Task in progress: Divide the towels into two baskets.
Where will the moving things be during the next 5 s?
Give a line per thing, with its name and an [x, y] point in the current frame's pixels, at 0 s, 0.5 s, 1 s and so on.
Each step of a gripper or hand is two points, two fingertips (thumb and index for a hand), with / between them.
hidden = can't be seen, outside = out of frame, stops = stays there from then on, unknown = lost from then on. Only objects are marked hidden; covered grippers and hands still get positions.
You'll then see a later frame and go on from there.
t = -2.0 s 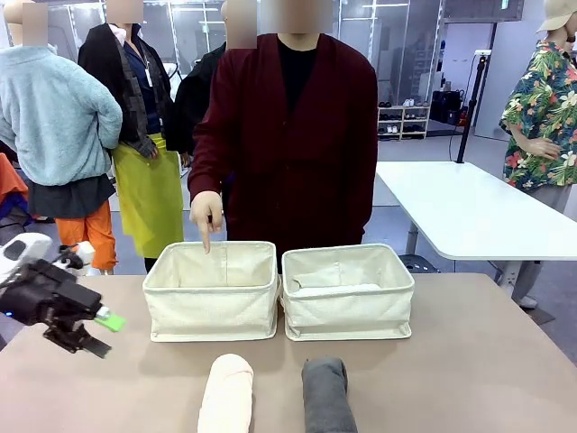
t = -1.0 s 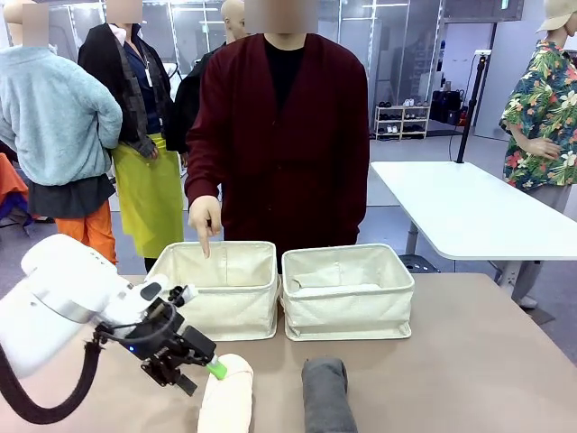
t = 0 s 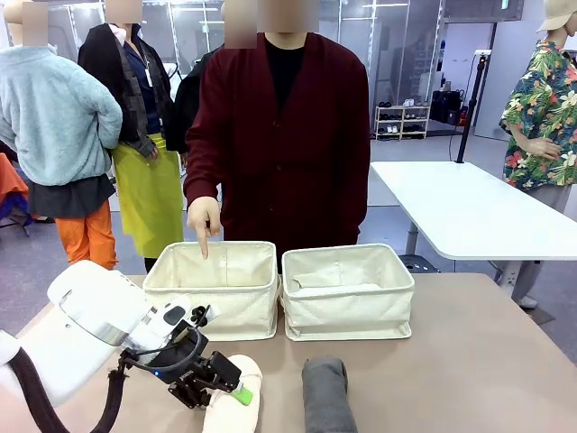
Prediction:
pale peach rolled towel: [233, 401] [206, 389] [180, 378] [147, 377] [132, 379] [152, 326] [189, 265] [206, 253] [216, 269] [230, 281] [230, 281]
robot's left gripper: [246, 407]/[241, 409] [250, 389]/[242, 392] [233, 352]/[222, 352] [159, 383]/[159, 369] [161, 383]/[165, 366] [168, 349]/[177, 330] [207, 261]/[216, 247] [219, 257]/[226, 246] [215, 267]/[228, 245] [213, 270]/[227, 245] [214, 273]/[227, 246]

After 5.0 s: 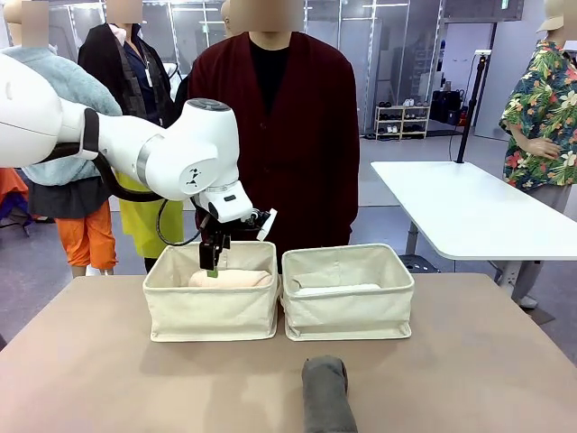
hand on the left: outside outside outside outside outside outside outside [246, 257]/[237, 271] [250, 259]/[241, 272] [243, 258]/[235, 272] [233, 259]/[225, 272]
robot's left gripper: [214, 273]/[227, 246] [215, 265]/[227, 238] [173, 268]/[182, 246] [103, 301]/[109, 289] outside/[9, 322] outside stops
robot's right gripper: outside outside outside outside outside outside outside outside [556, 330]/[566, 293] [452, 350]/[443, 309] [401, 369]/[379, 336]

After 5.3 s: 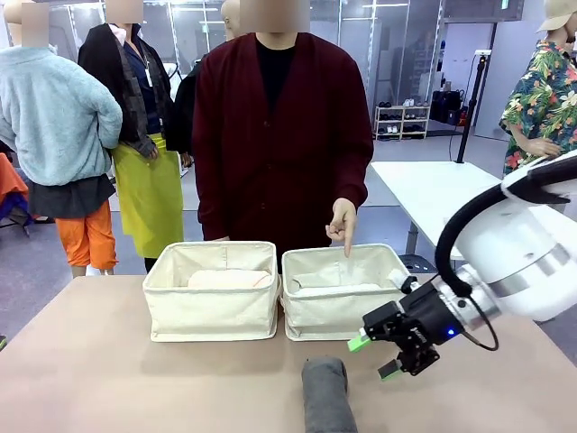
dark gray rolled towel: [327, 401] [327, 401] [327, 402] [324, 402] [322, 398] [352, 389] [421, 386] [416, 360] [415, 343] [400, 271] [379, 266]
robot's right gripper: [381, 378]/[353, 350] [356, 399]/[321, 378] [344, 421]/[306, 403] [313, 431]/[313, 431] [318, 424]/[308, 421] [334, 390]/[318, 386] [420, 396]/[408, 409] [412, 361]/[409, 382] [422, 356]/[418, 376] [394, 254]/[400, 271] [360, 244]/[364, 256]

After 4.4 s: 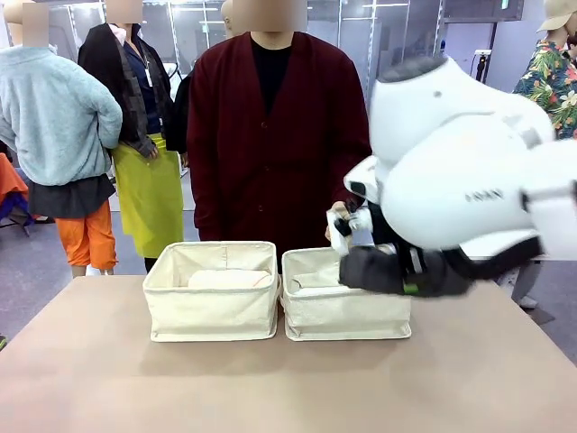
dark gray rolled towel: [405, 272] [383, 267] [361, 261] [352, 263] [354, 272] stops
hand on the right: [329, 233]/[343, 261] outside outside [325, 243]/[337, 264] [317, 248]/[327, 268] outside outside outside outside outside outside
robot's right gripper: [407, 273]/[411, 291] [363, 241]/[367, 254] [355, 254]/[359, 268] [351, 247]/[358, 268] [354, 239]/[363, 265] [352, 240]/[360, 266] [352, 240]/[360, 266] [380, 234]/[388, 262] [478, 255]/[486, 277] outside outside

